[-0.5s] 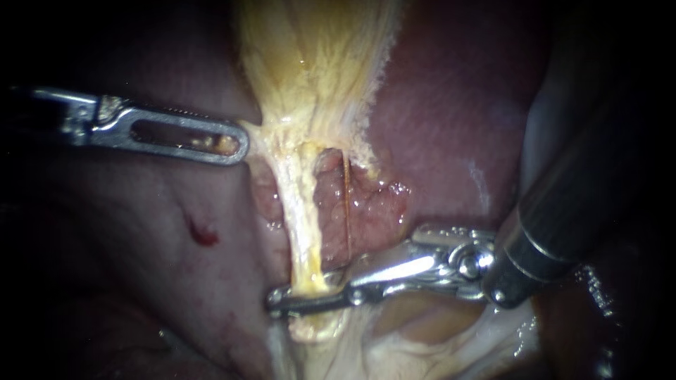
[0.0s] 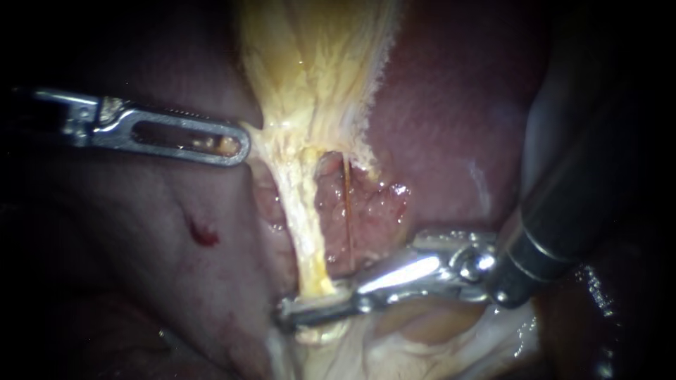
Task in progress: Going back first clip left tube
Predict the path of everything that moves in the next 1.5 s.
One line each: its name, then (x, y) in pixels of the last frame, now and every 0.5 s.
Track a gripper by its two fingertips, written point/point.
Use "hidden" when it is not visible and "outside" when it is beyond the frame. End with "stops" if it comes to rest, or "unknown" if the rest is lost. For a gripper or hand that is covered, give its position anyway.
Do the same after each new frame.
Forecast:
white plastic surgical clip: (313, 301) (312, 280) (306, 272) (306, 272)
right gripper: (280, 306)/(281, 322) (292, 256)/(287, 307) (345, 221)/(348, 279) (401, 174)/(406, 239)

